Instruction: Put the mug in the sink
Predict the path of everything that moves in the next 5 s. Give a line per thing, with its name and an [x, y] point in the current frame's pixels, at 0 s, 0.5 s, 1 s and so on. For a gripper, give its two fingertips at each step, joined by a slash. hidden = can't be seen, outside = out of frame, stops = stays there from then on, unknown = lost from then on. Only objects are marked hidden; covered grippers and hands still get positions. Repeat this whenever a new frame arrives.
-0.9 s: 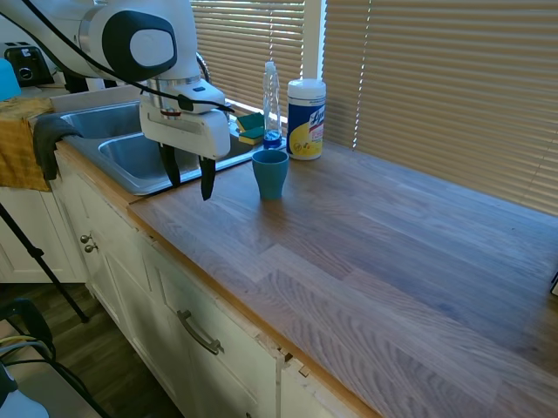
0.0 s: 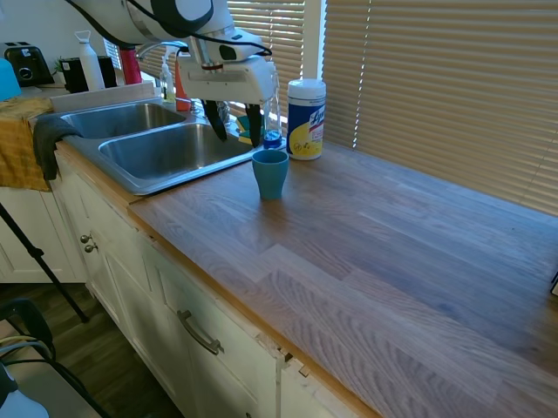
teal cup: [270, 173] [270, 173] [270, 173] [269, 172] [267, 170] [243, 146] [216, 119] [195, 151] hidden hidden hidden
gripper: [258, 142]/[229, 137] [271, 164]/[246, 159] [272, 175]/[247, 170] [267, 177]/[251, 172] [261, 174]/[255, 172] [250, 149]/[250, 149] [202, 123]/[201, 123] [186, 155]/[186, 155] [192, 184]/[192, 184] [194, 188]/[194, 188] [196, 188]/[195, 188]

